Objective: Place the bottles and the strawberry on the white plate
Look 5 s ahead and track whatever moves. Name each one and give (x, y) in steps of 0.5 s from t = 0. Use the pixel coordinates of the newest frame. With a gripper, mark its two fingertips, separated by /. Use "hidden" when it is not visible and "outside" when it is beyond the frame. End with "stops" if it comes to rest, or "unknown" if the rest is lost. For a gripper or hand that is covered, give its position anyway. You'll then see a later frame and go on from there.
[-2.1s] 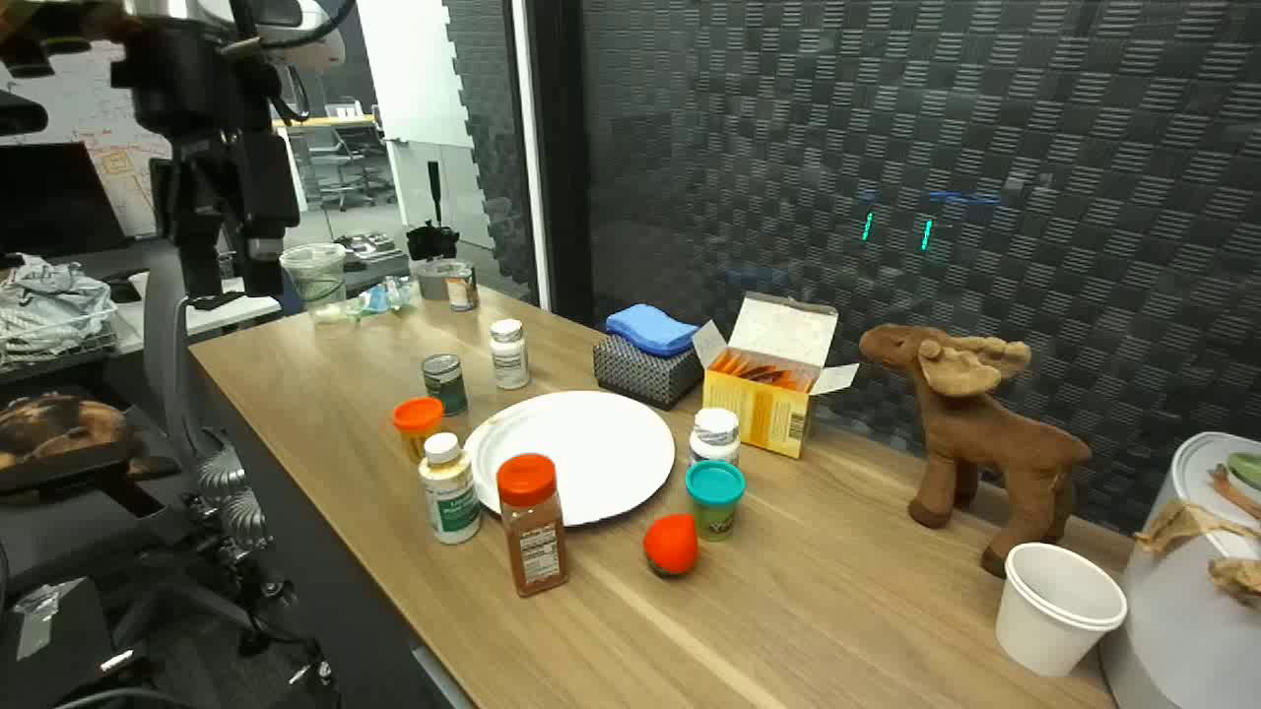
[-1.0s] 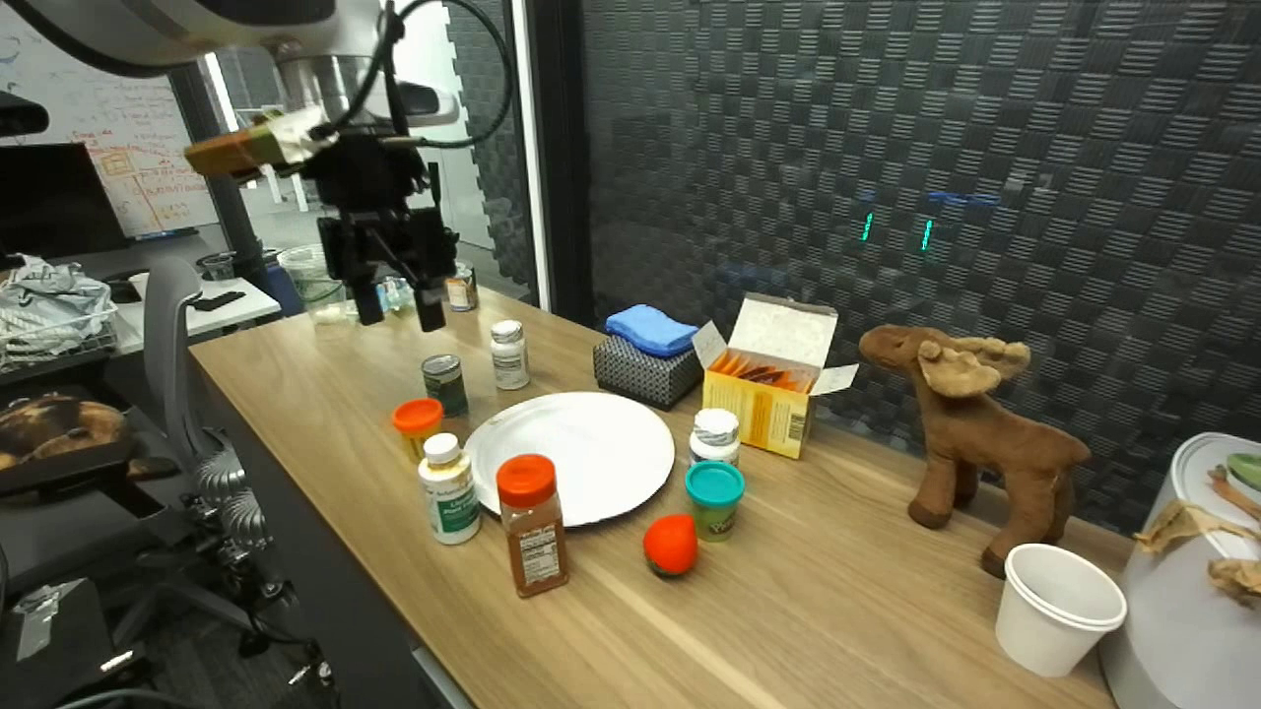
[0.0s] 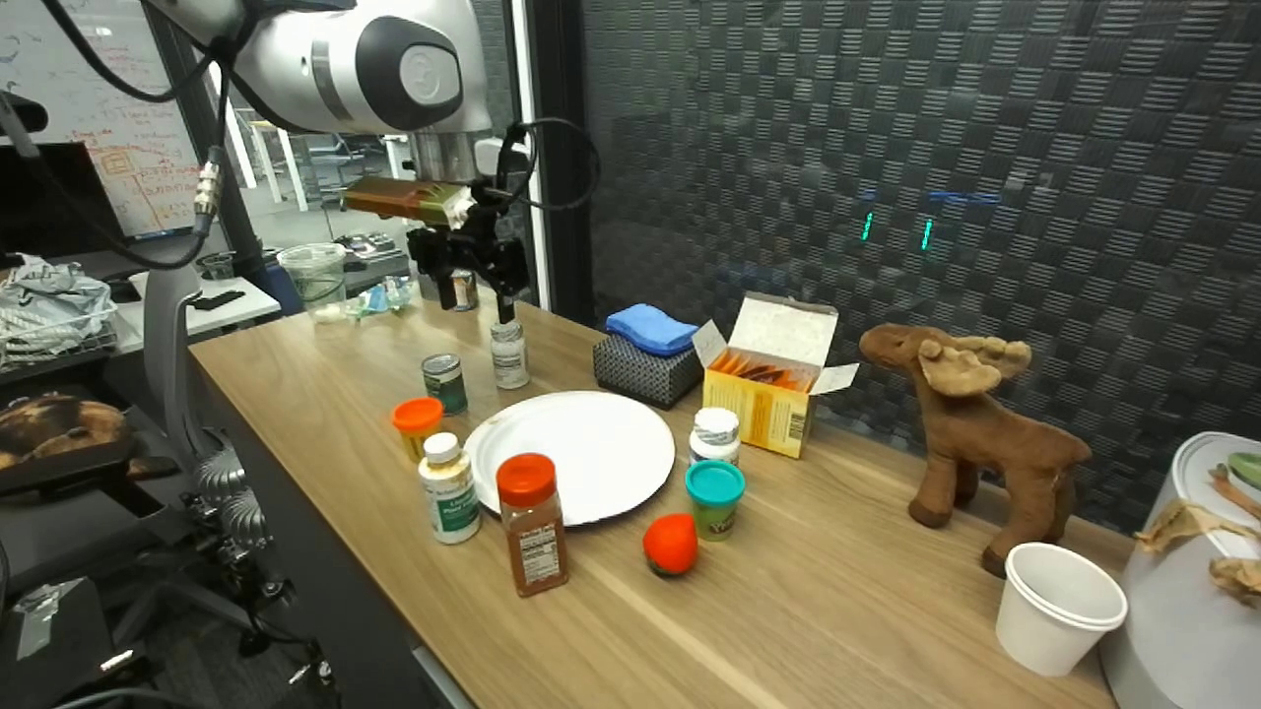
small white pill bottle: (508, 354) (507, 354) (512, 356) (535, 333) (569, 336) (598, 372) (594, 390) stops
gripper: (507, 320)/(453, 308) (525, 334)/(478, 324) (518, 333)/(493, 329) (540, 312)/(515, 308) (587, 312)/(562, 303) (609, 356)/(586, 340) (604, 380)/(583, 362) (606, 382)/(575, 358) (535, 312)/(495, 299) (471, 349)/(430, 337) (453, 368)/(406, 353)

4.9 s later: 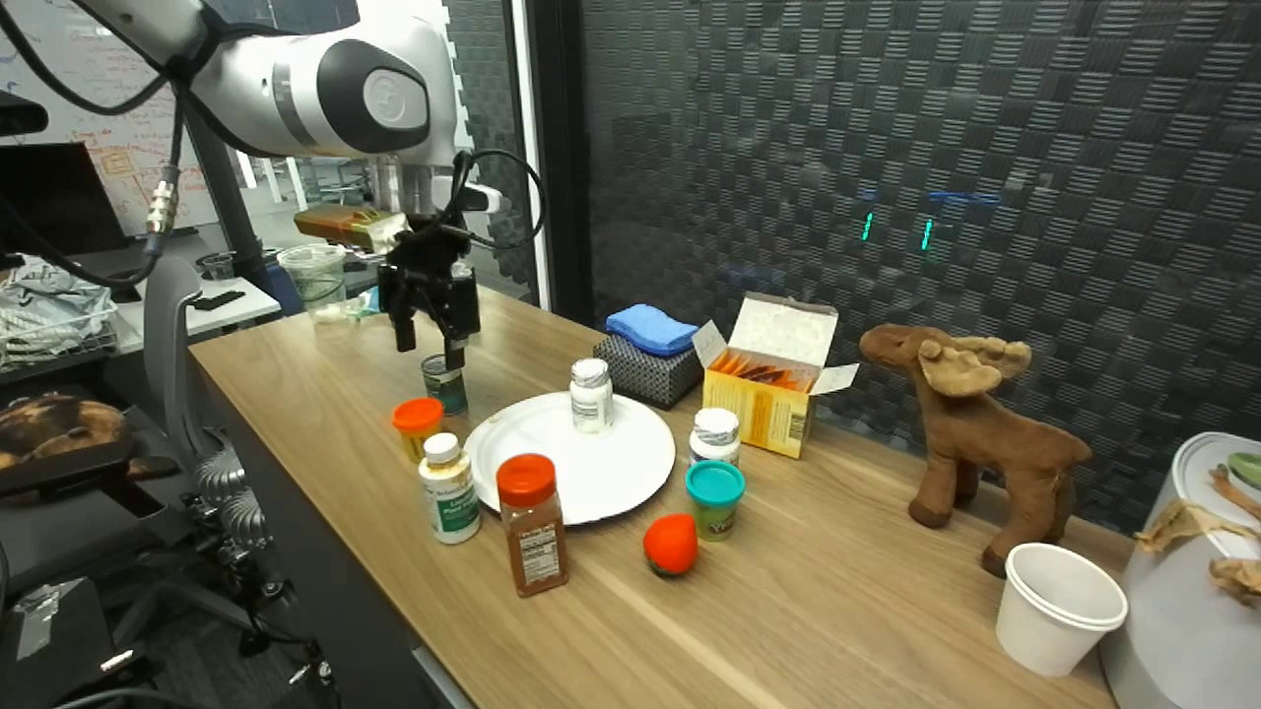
small dark green can: (445, 386) (445, 386) (447, 386) (458, 362) (495, 356) (527, 401) (536, 414) (548, 409) stops
gripper: (456, 367)/(411, 351) (453, 380)/(404, 364) (462, 386)/(427, 379) (468, 364)/(443, 360) (501, 355)/(477, 349) (533, 401)/(511, 392) (542, 413)/(520, 403) (555, 409)/(533, 399) (544, 399)/(501, 379) (465, 385)/(422, 368) (430, 432)/(386, 412)

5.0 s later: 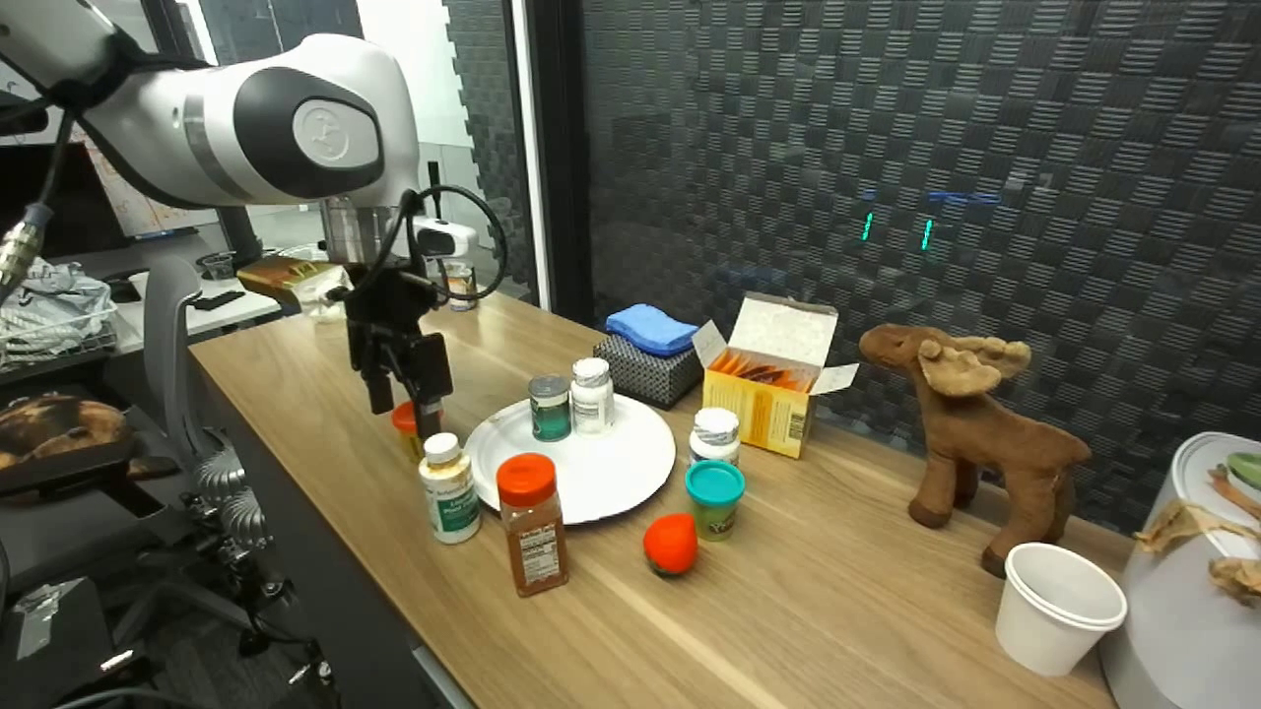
yellow tub with orange lid: (420, 429) (420, 429) (424, 419) (436, 394) (463, 403) (496, 420) (509, 432) stops
gripper: (430, 432)/(386, 412) (437, 426)/(390, 407) (434, 431)/(402, 418) (444, 406)/(416, 396) (477, 397)/(448, 387) (511, 426)/(483, 414) (525, 433)/(496, 421) (532, 429)/(490, 413) (564, 361)/(515, 343) (658, 363)/(610, 334) (710, 404)/(667, 361)

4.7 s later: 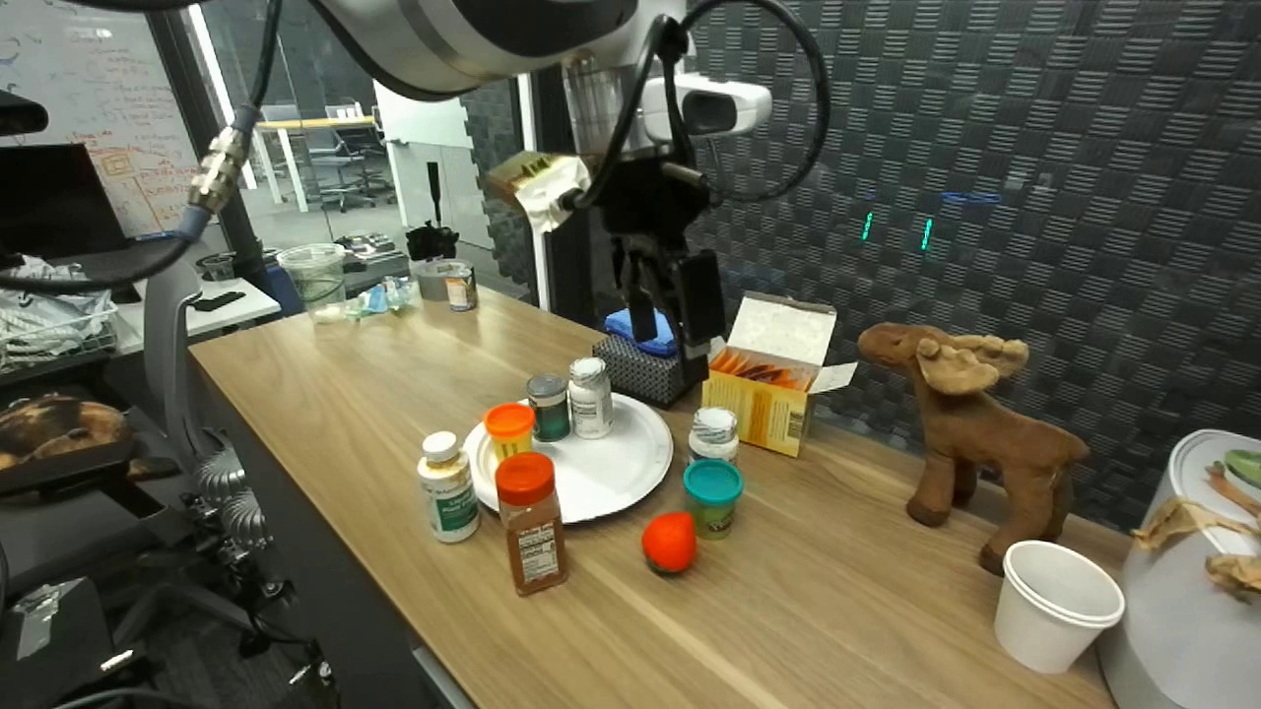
white bottle with purple label: (713, 453) (713, 453) (710, 447) (706, 440) (644, 393) (594, 394) (597, 412) (623, 419) (632, 411) stops
gripper: (696, 381)/(648, 344) (717, 427)/(674, 382) (738, 458)/(698, 414) (728, 436)/(708, 414) (665, 370)/(646, 353) (599, 378)/(583, 362) (610, 389)/(594, 371) (639, 406)/(625, 386) (650, 400)/(635, 380) (646, 406)/(619, 367) (671, 430)/(646, 377)

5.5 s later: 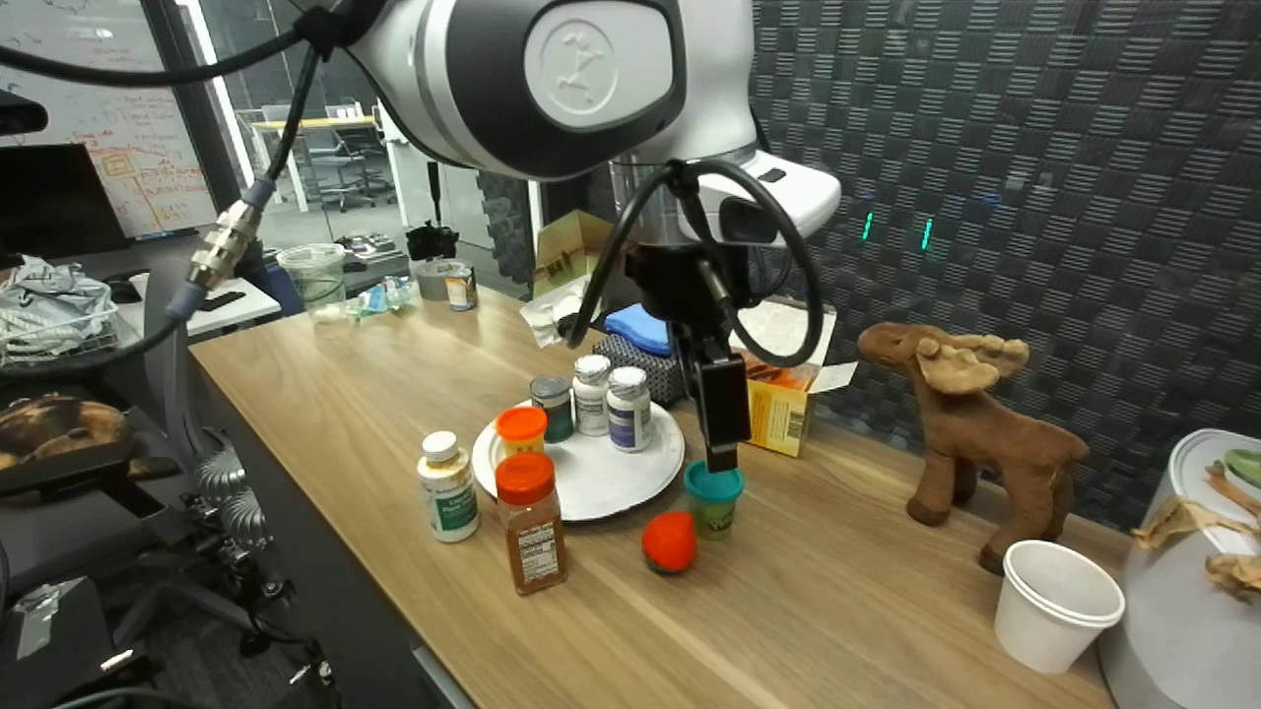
green tub with teal lid: (713, 498) (713, 498) (713, 498) (713, 496) (705, 466) (669, 440) (611, 436) (608, 445) stops
gripper: (722, 467)/(694, 401) (737, 489)/(707, 424) (739, 517)/(709, 451) (739, 511)/(721, 470) (739, 497)/(722, 460) (702, 428)/(679, 404) (623, 430)/(603, 411) (631, 438)/(611, 418) (638, 442)/(618, 420) (639, 435)/(601, 399) (596, 378)/(556, 348)

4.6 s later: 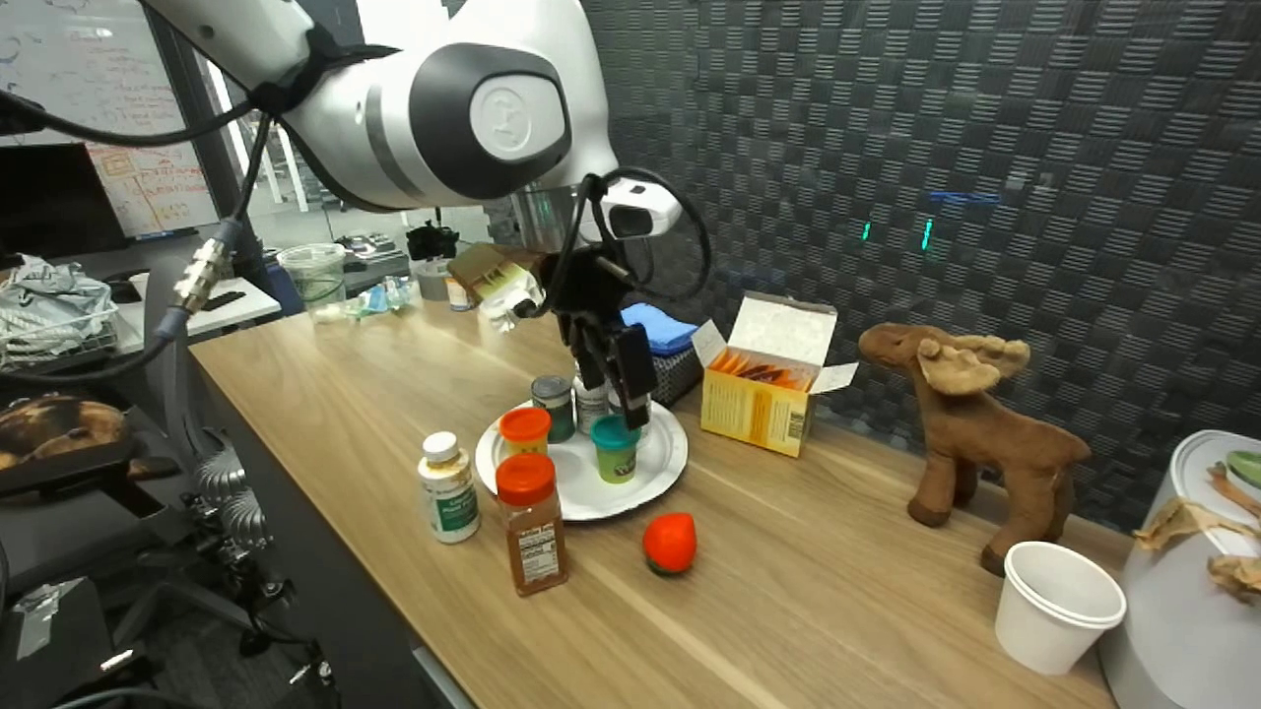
spice bottle with red cap: (532, 524) (532, 524) (532, 524) (532, 524) (532, 524) (532, 524) (528, 520) (519, 507) (512, 471) (525, 423) (542, 427)
gripper: (637, 426)/(597, 390) (578, 368)/(541, 338) (487, 376)/(477, 336) (464, 430)/(467, 373) (498, 488)/(495, 417) (531, 514)/(516, 441) (555, 514)/(538, 462) (536, 488)/(524, 453) (530, 441)/(517, 413) (541, 390)/(525, 368) (564, 390)/(546, 370)

